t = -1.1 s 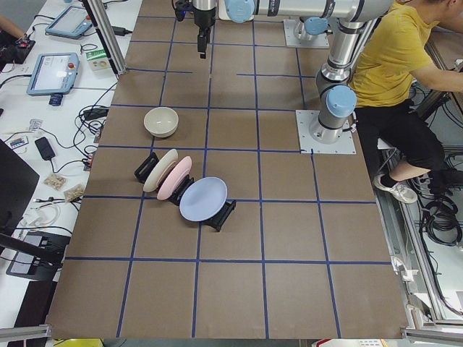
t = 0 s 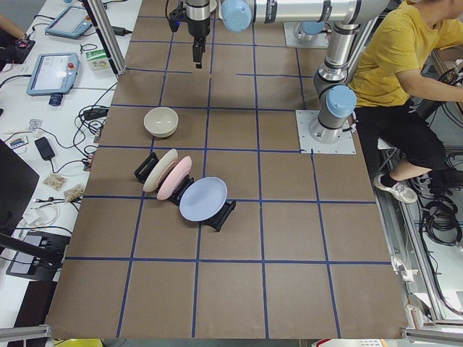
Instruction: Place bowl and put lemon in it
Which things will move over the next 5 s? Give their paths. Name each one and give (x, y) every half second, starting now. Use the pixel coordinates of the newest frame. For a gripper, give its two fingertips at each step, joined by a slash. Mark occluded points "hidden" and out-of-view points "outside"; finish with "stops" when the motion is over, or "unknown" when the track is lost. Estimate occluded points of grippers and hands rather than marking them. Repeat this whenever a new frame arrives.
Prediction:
cream bowl: (161, 122) (161, 122) (161, 122) (161, 121) (163, 117) (166, 112) (172, 99) (191, 63) (204, 61) (207, 64) (208, 65)
yellow lemon: hidden hidden hidden (203, 4) hidden hidden hidden hidden (203, 6) hidden (204, 45)
robot's left gripper: (199, 69)/(202, 54) (170, 114)/(174, 98) (157, 139)/(161, 123) (160, 144)/(163, 133) (162, 138)/(163, 134) (163, 134)/(163, 134) (169, 110)/(169, 110) (191, 75)/(191, 75) (206, 74)/(206, 74) (206, 75)/(206, 72) (198, 66)/(200, 51)
robot's right gripper: outside outside outside (205, 5)/outside (204, 11)/(203, 5) (204, 3)/outside outside (203, 2)/outside (202, 14)/(203, 7) (201, 26)/(202, 20) (201, 45)/(202, 39)

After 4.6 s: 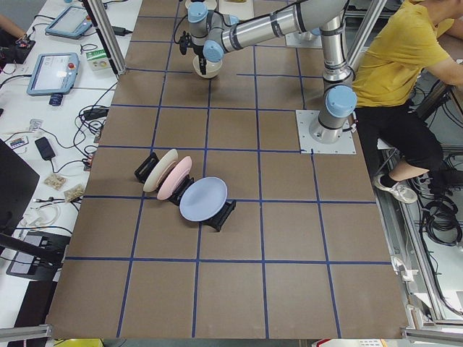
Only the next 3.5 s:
yellow lemon: hidden (204, 45) (207, 60) (208, 65) stops
robot's left gripper: (204, 74)/(204, 67) (199, 62)/(201, 47) (210, 61)/(214, 47) stops
robot's right gripper: (201, 30)/(202, 24) (202, 51)/(204, 45) (207, 69)/(208, 63) (212, 76)/(213, 69) (211, 75)/(212, 66) (207, 57)/(209, 48) (206, 26)/(211, 18) outside

